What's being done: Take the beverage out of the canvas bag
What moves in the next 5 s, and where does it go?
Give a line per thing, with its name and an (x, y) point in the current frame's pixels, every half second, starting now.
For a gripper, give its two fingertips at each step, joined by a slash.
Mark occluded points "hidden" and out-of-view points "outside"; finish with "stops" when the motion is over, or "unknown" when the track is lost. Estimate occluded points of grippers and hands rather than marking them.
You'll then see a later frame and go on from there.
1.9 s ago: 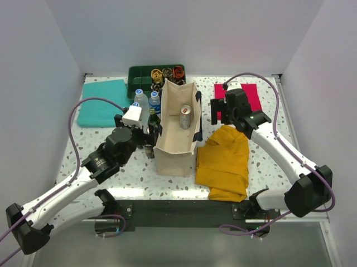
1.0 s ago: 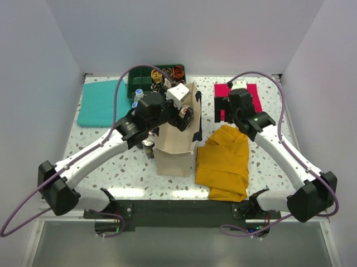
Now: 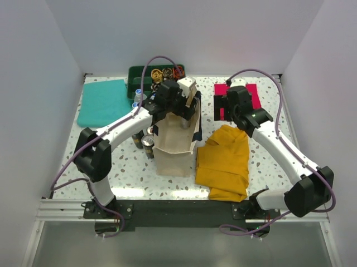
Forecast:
silver beverage can: (185, 117) (185, 117) (185, 117) (185, 117) (185, 117) (187, 118) (188, 119) (190, 112) (190, 109) (188, 104) (181, 100)
robot's left gripper: (179, 103)/(194, 112) (179, 105)/(195, 114) (180, 108)/(195, 116) (179, 109)/(195, 117) (181, 112)/(193, 118) (183, 113)/(192, 118) (184, 115)/(193, 120) (185, 106)/(194, 112) (185, 105)/(194, 110) (182, 98)/(192, 104) (173, 95)/(184, 102)

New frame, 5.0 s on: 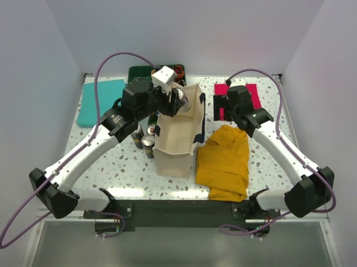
silver beverage can: (182, 100) (169, 98) (153, 101) (137, 111) (127, 126) (124, 137) (127, 145) hidden hidden hidden hidden
robot's left gripper: (174, 95)/(184, 102) (161, 95)/(172, 102) (143, 98)/(155, 105) (127, 109)/(140, 113) (120, 123)/(133, 126) (113, 135)/(126, 136) (121, 141)/(133, 143) (126, 141)/(138, 142) (126, 145)/(138, 145) (128, 147)/(140, 147) (131, 147)/(142, 147)
robot's right gripper: (218, 112)/(238, 111) (217, 115)/(237, 114) (217, 117)/(238, 116) (217, 120)/(237, 119) (216, 120)/(236, 119) (214, 122)/(234, 121) (216, 122)/(236, 122) (217, 125)/(236, 125) stops

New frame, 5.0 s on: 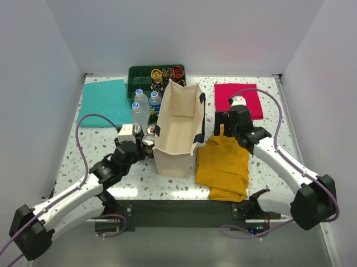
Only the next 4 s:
robot's left gripper: (132, 147)/(143, 146) (133, 146)/(144, 146) (132, 145)/(143, 144) (133, 146)/(144, 146) (132, 145)/(148, 144) (130, 142)/(146, 142) (127, 132)/(146, 131) (131, 112)/(153, 114) (97, 95)/(119, 91)

